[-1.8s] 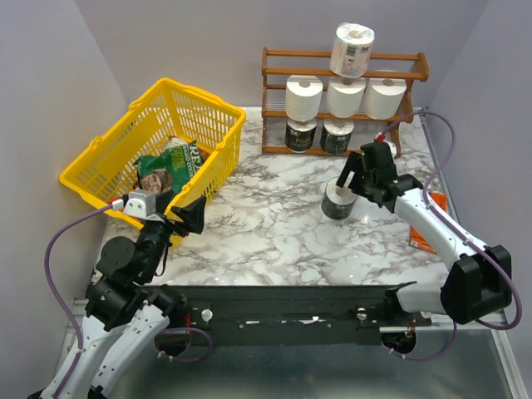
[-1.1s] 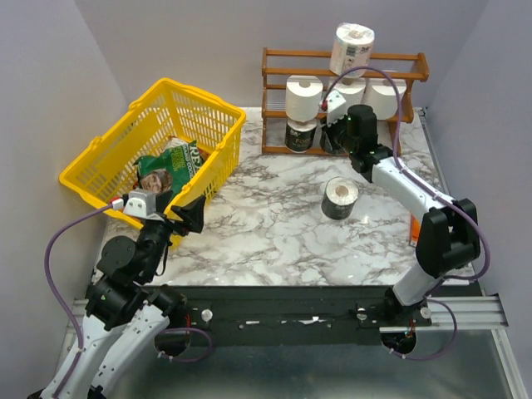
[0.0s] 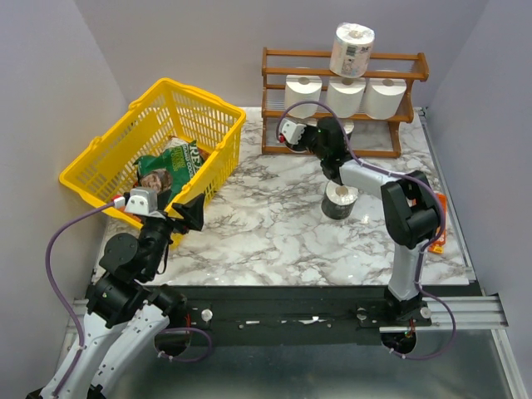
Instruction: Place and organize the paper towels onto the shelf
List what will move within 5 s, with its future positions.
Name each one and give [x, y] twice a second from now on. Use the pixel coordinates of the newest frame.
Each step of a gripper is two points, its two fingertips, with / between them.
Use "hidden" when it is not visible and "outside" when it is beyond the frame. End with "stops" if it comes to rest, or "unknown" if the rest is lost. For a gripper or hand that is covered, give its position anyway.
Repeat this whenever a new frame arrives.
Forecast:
black-wrapped paper roll: [339, 199] [339, 199] [339, 199] [339, 199] [339, 199] [339, 199] [339, 199] [339, 199] [339, 199] [342, 197] [355, 179]
robot's right gripper: [299, 128]/[300, 125] [297, 134]/[298, 131] [298, 135]/[298, 133] [313, 136]/[314, 134] [333, 138]/[334, 136] [337, 138]/[339, 136] [332, 157]/[344, 149] [321, 192]/[338, 184] [322, 200]/[339, 192] [329, 201]/[339, 195] [350, 183]/[359, 173]

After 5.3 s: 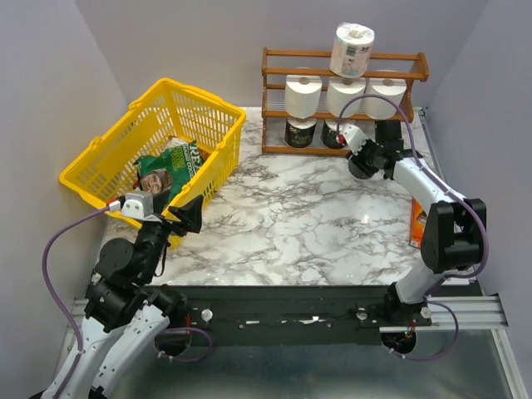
black-wrapped paper roll: [364, 161] [371, 150] [373, 141] [376, 141] [376, 141] [376, 141] [375, 138] [374, 136] stops
robot's right gripper: [359, 167]/[367, 157] [366, 159]/[373, 149] [369, 149]/[377, 136] [373, 140]/[382, 125] [378, 150]/[388, 139] [388, 147]/[401, 139] [385, 144]/[397, 135] [382, 141]/[393, 132] [380, 137]/[391, 128] [378, 135]/[389, 126] [358, 135]/[377, 123]

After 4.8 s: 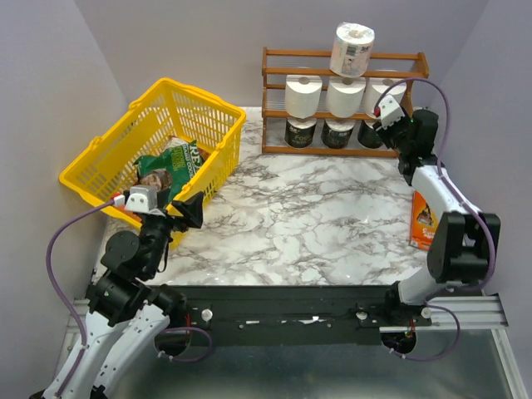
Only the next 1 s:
robot's left gripper: [170, 188]/[202, 191] [176, 177]/[208, 183] [188, 176]/[219, 183]
robot's right gripper: [382, 129]/[395, 120] [342, 148]/[372, 132] [354, 186]/[378, 181]

